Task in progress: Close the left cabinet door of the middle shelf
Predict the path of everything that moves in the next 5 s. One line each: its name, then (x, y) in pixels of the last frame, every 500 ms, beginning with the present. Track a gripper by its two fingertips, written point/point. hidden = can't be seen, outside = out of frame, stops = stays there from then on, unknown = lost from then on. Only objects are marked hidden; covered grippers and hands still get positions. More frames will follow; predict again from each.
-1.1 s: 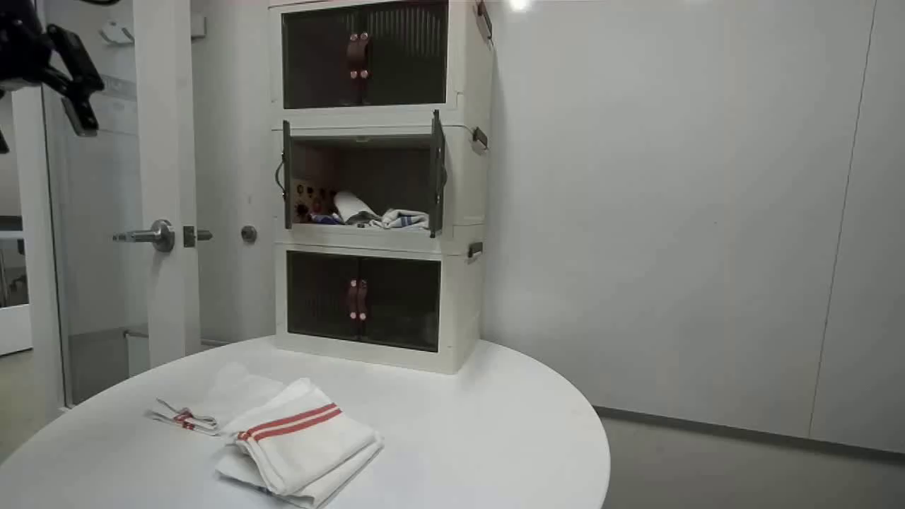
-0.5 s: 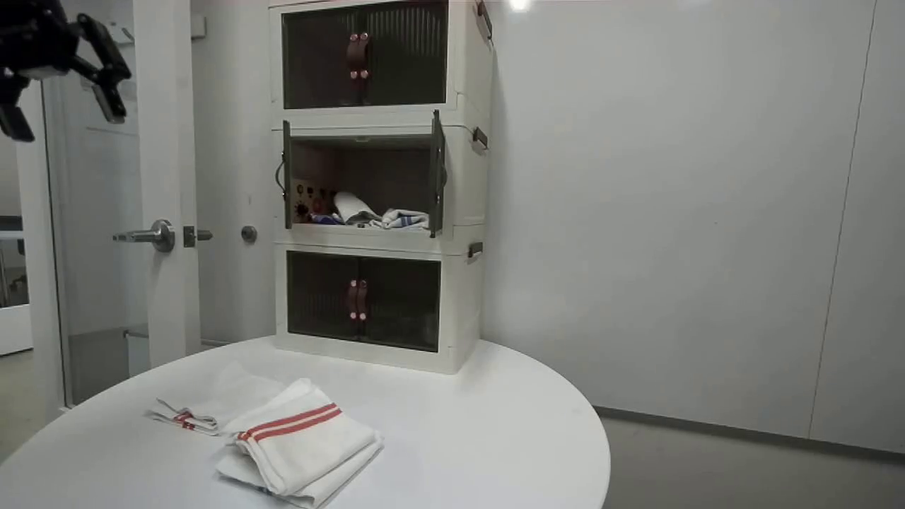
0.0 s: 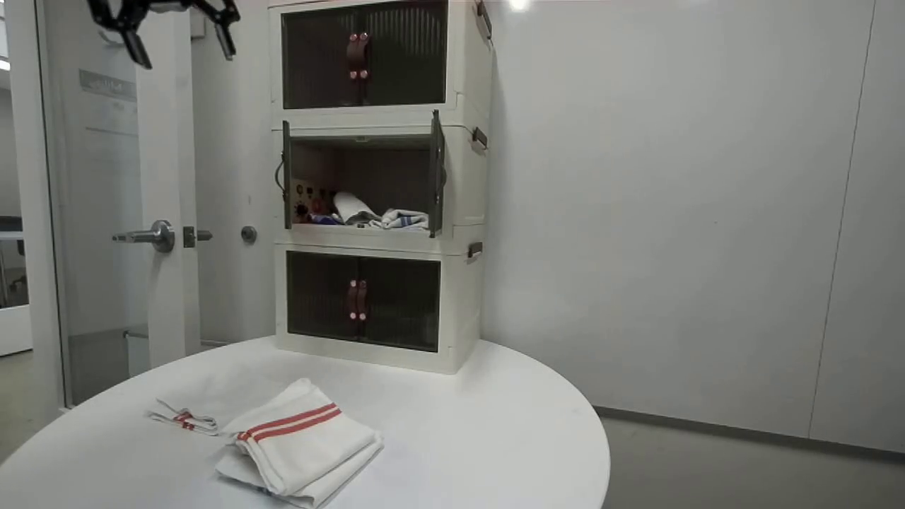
dark translucent cabinet door: (287, 175) (287, 175) (287, 175) (287, 175) (287, 175) (290, 176) (296, 178) (300, 178) (302, 178) (305, 178) (310, 179)
gripper: (230, 60)/(155, 69) (272, 75)/(209, 79) (280, 112)/(229, 120) (273, 120)/(231, 128) (265, 121)/(239, 127) (277, 151)/(267, 154) (298, 155)/(286, 162) (311, 159)/(288, 170) stops

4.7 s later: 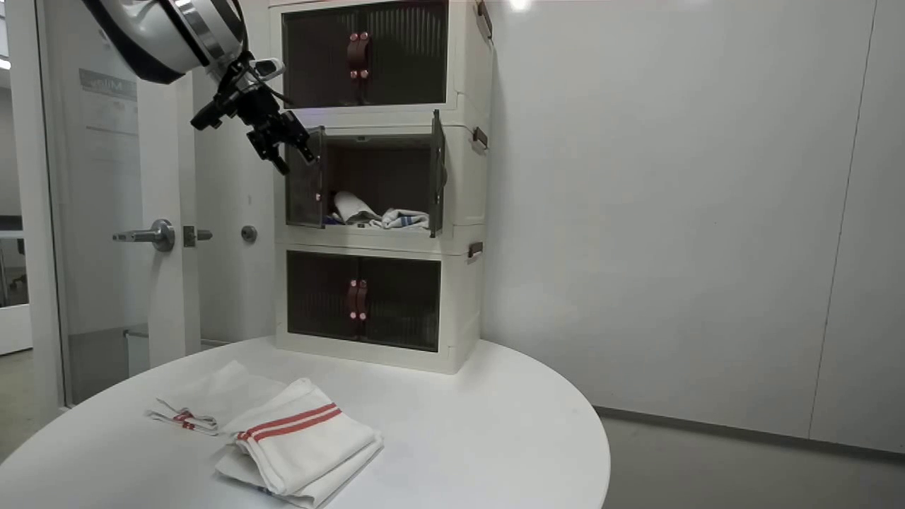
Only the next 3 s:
gripper: (312, 163)/(288, 173) (324, 158)/(300, 168) (359, 152)/(332, 162) (360, 158)/(330, 167) (360, 156)/(329, 162) (330, 157)/(296, 158) (293, 142)/(250, 145)

